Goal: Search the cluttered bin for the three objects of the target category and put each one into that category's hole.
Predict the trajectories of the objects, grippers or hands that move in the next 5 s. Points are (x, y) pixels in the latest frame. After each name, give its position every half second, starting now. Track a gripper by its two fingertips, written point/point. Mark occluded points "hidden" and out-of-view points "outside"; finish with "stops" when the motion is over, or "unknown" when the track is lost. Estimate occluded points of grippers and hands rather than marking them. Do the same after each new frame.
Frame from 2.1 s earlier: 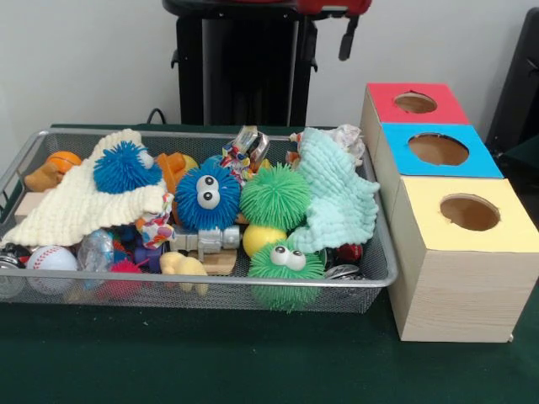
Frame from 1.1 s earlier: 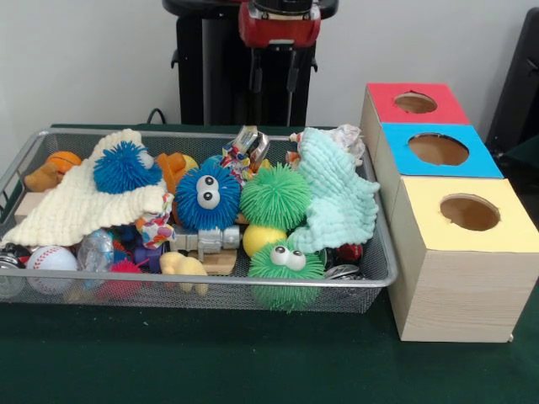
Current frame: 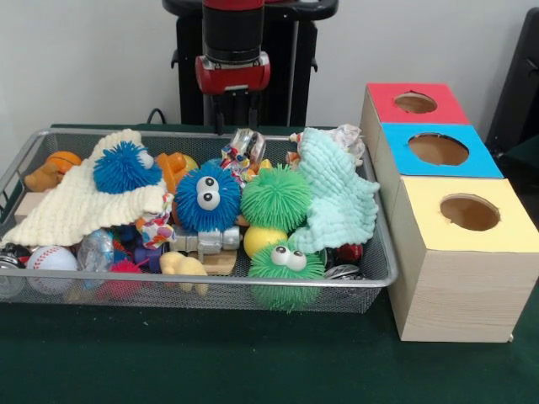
robot gripper: (220, 135)/(253, 130) (228, 141)/(260, 135) (231, 140)/(262, 134) (225, 130)/(259, 126) (226, 122)/(260, 119) (238, 129)/(272, 124) (244, 140)/(278, 134) (235, 147)/(271, 141) (224, 149)/(261, 144) (228, 156)/(265, 151) (240, 168)/(274, 160)

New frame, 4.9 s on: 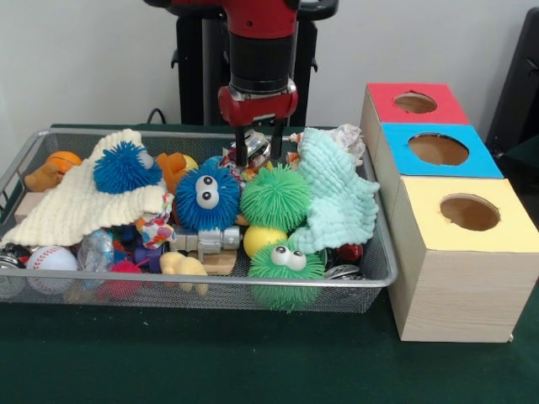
crumpled colorful polka-dot paper: (236, 168) (231, 169) (224, 169) (220, 169) (222, 171) (223, 174) (216, 178) (213, 185) (211, 182) (216, 122) (242, 80)
robot gripper: (242, 167)/(275, 158) (232, 173)/(267, 165) (216, 171)/(251, 164) (210, 171)/(245, 164) (214, 173)/(248, 168) (216, 178)/(248, 172) (205, 180)/(237, 174) (211, 186)/(223, 183) (210, 180)/(221, 178) (209, 119)/(221, 117) (236, 77)/(248, 75)

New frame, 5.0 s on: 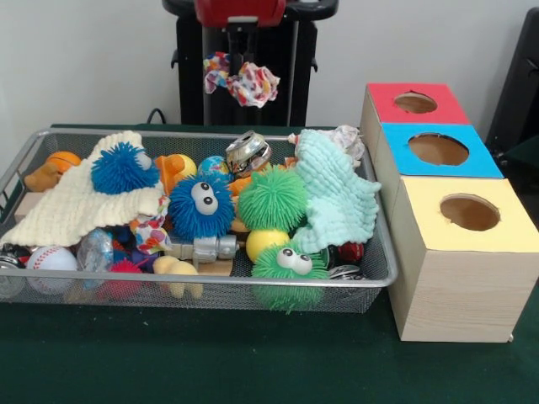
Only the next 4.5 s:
crumpled colorful polka-dot paper: (242, 80) (321, 74) (390, 68) (436, 67) (445, 72) (454, 81) (449, 102) (434, 133) (445, 148) (487, 140)
robot gripper: (236, 77)/(248, 75) (313, 71)/(325, 68) (378, 66)/(389, 64) (423, 65)/(434, 63) (431, 70)/(444, 67) (439, 78)/(453, 75) (436, 99)/(450, 95) (421, 129)/(435, 125) (431, 143)/(445, 139) (471, 134)/(485, 130)

